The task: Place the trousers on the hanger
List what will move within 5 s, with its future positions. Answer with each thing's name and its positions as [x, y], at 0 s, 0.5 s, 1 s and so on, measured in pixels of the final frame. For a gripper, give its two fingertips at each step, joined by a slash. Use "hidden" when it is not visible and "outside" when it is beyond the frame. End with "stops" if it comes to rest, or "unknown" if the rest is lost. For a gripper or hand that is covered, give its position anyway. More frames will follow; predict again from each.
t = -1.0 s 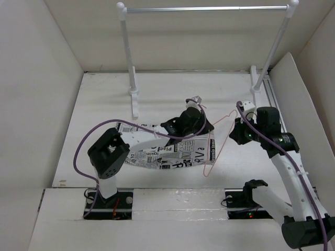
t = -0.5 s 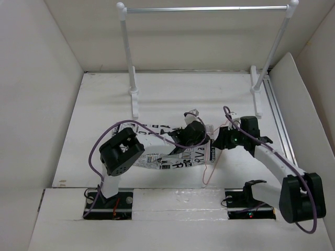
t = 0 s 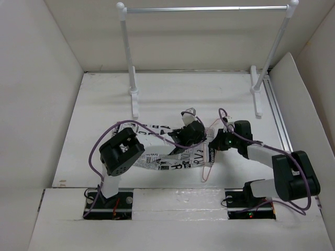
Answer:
newspaper-print trousers: [167, 147] [185, 143] [187, 144] [192, 133] [201, 108] [197, 124] [196, 119] [221, 80] [234, 77] [244, 78] [245, 75]
pink wire hanger: [210, 147] [189, 141] [185, 141] [189, 124] [197, 95] [199, 97] [199, 89] [229, 50] [247, 45] [259, 45] [258, 47]
robot's left gripper: [204, 134]/[205, 133] [182, 130]/[183, 130] [179, 129]/[180, 129] [184, 114]/[185, 114] [195, 77]/[197, 77] [198, 86]/[200, 87] [185, 69]/[205, 71] [157, 80]/[180, 81] [155, 111]/[176, 111] [155, 115]/[175, 113] [146, 95]/[164, 90]
robot's right gripper: [209, 145]/[209, 145] [229, 133]/[229, 133] [232, 139]/[232, 139] [230, 136]/[237, 136] [207, 106]/[216, 97] [187, 108]/[187, 108] [192, 91]/[192, 91] [222, 50]/[222, 50] [238, 44]/[238, 44] [249, 47]/[251, 49] [268, 36]/[277, 40]

